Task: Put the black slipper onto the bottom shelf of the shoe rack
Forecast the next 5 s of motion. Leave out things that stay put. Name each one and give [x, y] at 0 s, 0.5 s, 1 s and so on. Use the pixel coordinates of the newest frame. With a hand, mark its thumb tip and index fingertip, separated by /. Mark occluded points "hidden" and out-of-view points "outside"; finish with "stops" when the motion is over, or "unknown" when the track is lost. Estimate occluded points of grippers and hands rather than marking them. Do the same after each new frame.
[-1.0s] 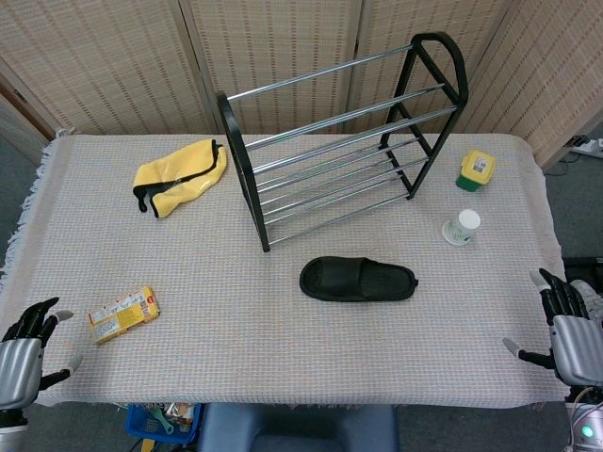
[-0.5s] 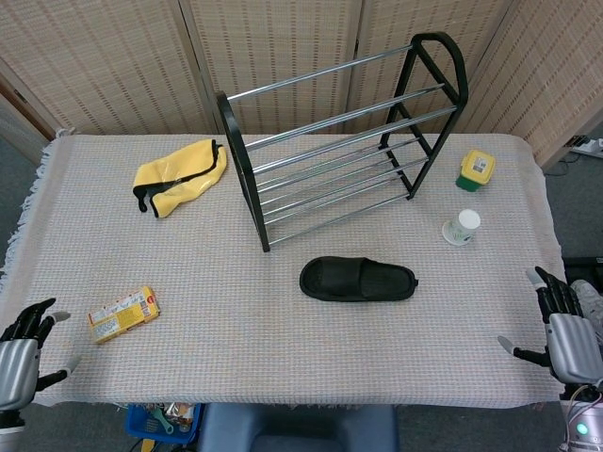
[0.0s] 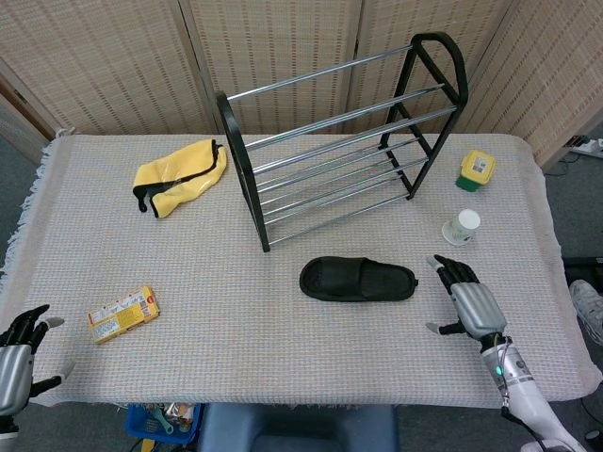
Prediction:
black slipper: [357, 280] [357, 280] [356, 276] [355, 259] [348, 229] [321, 210] [315, 213] [315, 214] [314, 214] [312, 214] [306, 217]
left robot hand: [73, 362]/[63, 320] [66, 366]/[56, 324] [67, 367]/[57, 325] [68, 367]/[58, 325] [70, 365]/[61, 323] [62, 368]/[52, 326] [57, 370]/[46, 329] [59, 370]/[49, 329] stops
right robot hand: [427, 324]/[427, 257] [379, 304]/[372, 245] [372, 298]/[367, 246] [371, 283]/[371, 236] [364, 256]/[371, 210] [337, 237]/[346, 194] [324, 235]/[335, 194] [338, 238]/[347, 189] [363, 250]/[363, 195] [355, 257]/[352, 204] [346, 269]/[343, 218]

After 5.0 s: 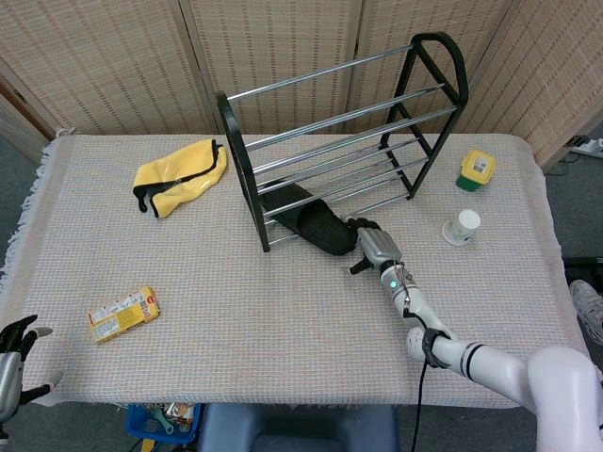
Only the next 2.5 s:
black slipper: [305, 218] [298, 220] [297, 221] [297, 221] [292, 215] [292, 215]
right robot hand: [346, 270]/[343, 218] [334, 279]/[330, 227] [330, 272]/[326, 217] [325, 266]/[325, 208] [317, 258]/[318, 201] [328, 266]/[325, 203]

